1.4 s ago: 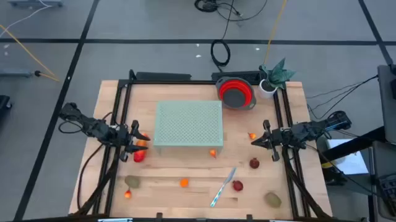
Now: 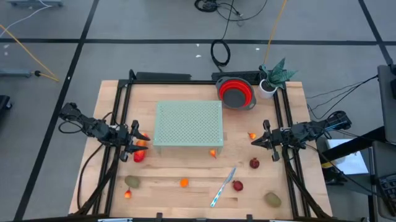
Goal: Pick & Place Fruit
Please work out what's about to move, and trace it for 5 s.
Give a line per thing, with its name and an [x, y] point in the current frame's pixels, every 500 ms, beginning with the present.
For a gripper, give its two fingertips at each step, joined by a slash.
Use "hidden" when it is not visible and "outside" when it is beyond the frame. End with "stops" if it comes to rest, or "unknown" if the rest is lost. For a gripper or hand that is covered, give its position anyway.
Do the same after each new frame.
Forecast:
robot's left gripper: [150, 141]/[147, 149] [150, 141]/[147, 149] [150, 141]/[147, 149] [150, 140]/[148, 148] [142, 136]/[137, 142] [144, 134]/[140, 140] [145, 139]/[145, 144] [130, 142]/[134, 146] [125, 143]/[130, 146] [125, 140]/[134, 146] [127, 141]/[138, 149]

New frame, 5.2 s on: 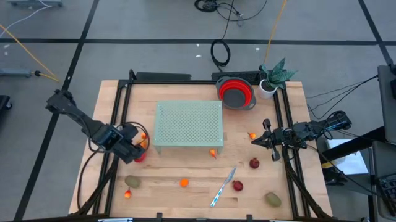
robot's left gripper: [128, 141]/[139, 149] [129, 143]/[141, 152] [129, 149]/[141, 156] [128, 146]/[139, 154] [130, 150]/[142, 155] [130, 149]/[142, 154] [132, 147]/[144, 152] [129, 150]/[141, 156] [131, 151]/[142, 156] [133, 149]/[143, 155] [138, 160]/[147, 163]
robot's right gripper: [252, 143]/[252, 142] [252, 143]/[252, 142] [252, 143]/[252, 142] [252, 143]/[252, 142] [252, 143]/[252, 142] [252, 143]/[252, 142] [252, 143]/[252, 142] [252, 143]/[252, 142] [252, 142]/[251, 142] [259, 123]/[259, 123] [252, 122]/[252, 122]

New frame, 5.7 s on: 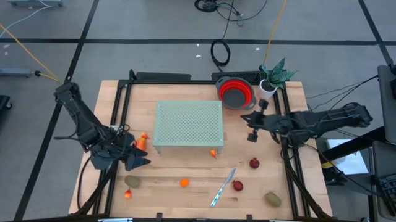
red and gray colander: [236, 94] [236, 94] [236, 94] [236, 94] [237, 92] [238, 90] [238, 84] [233, 76] [222, 78] [217, 90] [215, 101]
robot's left gripper: [148, 155]/[150, 163] [149, 153]/[150, 161] [149, 153]/[150, 161] [149, 153]/[150, 161] [149, 153]/[150, 161] [149, 153]/[150, 161] [150, 151]/[150, 161] [153, 145]/[155, 153] [156, 142]/[157, 148] stops
robot's right gripper: [241, 116]/[241, 115] [237, 114]/[237, 113] [234, 114]/[235, 109] [234, 114]/[236, 105] [235, 111]/[237, 104] [237, 108]/[237, 106] [239, 101]/[239, 100] [234, 91]/[234, 90] [229, 96]/[229, 96] [227, 111]/[227, 110] [227, 119]/[227, 119]

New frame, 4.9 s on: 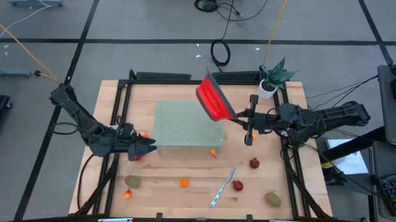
red and gray colander: [215, 98] [212, 110] [209, 106] [206, 94] [207, 84] [207, 78] [206, 79] [205, 79] [205, 81] [205, 84] [203, 87]
robot's left gripper: [157, 142]/[157, 148] [156, 141]/[157, 146] [159, 133]/[157, 137] [160, 119]/[160, 125] [161, 108]/[165, 112] [167, 99]/[177, 105] [173, 95]/[189, 101] [180, 95]/[196, 101] [175, 93]/[191, 96] stops
robot's right gripper: [227, 117]/[227, 117] [225, 129]/[225, 128] [220, 125]/[220, 124] [213, 110]/[213, 109] [212, 98]/[212, 98] [213, 95]/[213, 94] [216, 92]/[216, 91] [215, 92]/[215, 91] [213, 96]/[213, 96] [210, 99]/[210, 99] [209, 103]/[209, 103]

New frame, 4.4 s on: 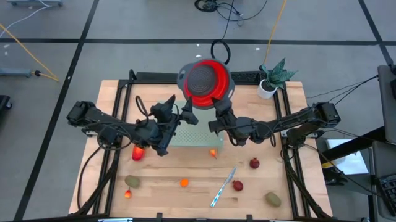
red and gray colander: [205, 83] [204, 86] [202, 90] [202, 92] [204, 98] [204, 101] [198, 92] [191, 84] [187, 81] [187, 79] [187, 77]
robot's left gripper: [176, 94]/[191, 96] [178, 95]/[192, 97] [179, 95]/[194, 96] [186, 96]/[191, 97] [189, 100]/[189, 100] [185, 98]/[185, 98] [178, 88]/[178, 88] [171, 79]/[171, 79] [166, 77]/[166, 77] [167, 75]/[167, 75] [167, 73]/[167, 73]
robot's right gripper: [211, 99]/[211, 98] [209, 102]/[209, 101] [209, 104]/[208, 104] [209, 107]/[209, 106] [207, 111]/[207, 110] [206, 119]/[206, 117] [207, 130]/[208, 125] [213, 130]/[215, 127] [220, 128]/[220, 128] [223, 138]/[223, 138] [238, 143]/[238, 143]

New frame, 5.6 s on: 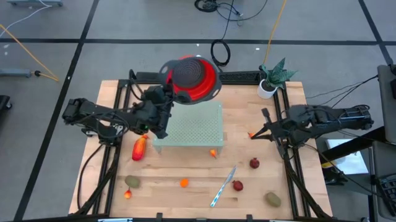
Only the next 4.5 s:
red and gray colander: [191, 80] [197, 85] [212, 95] [205, 107] [195, 113] [189, 116] [182, 118] [174, 118] [171, 117] [169, 120]
robot's left gripper: [171, 78]/[171, 78] [180, 84]/[180, 84] [201, 97]/[201, 97] [189, 105]/[189, 105] [176, 114]/[176, 114] [173, 115]/[173, 115] [164, 114]/[164, 114] [157, 112]/[157, 112] [157, 112]/[157, 112] [158, 115]/[158, 115]

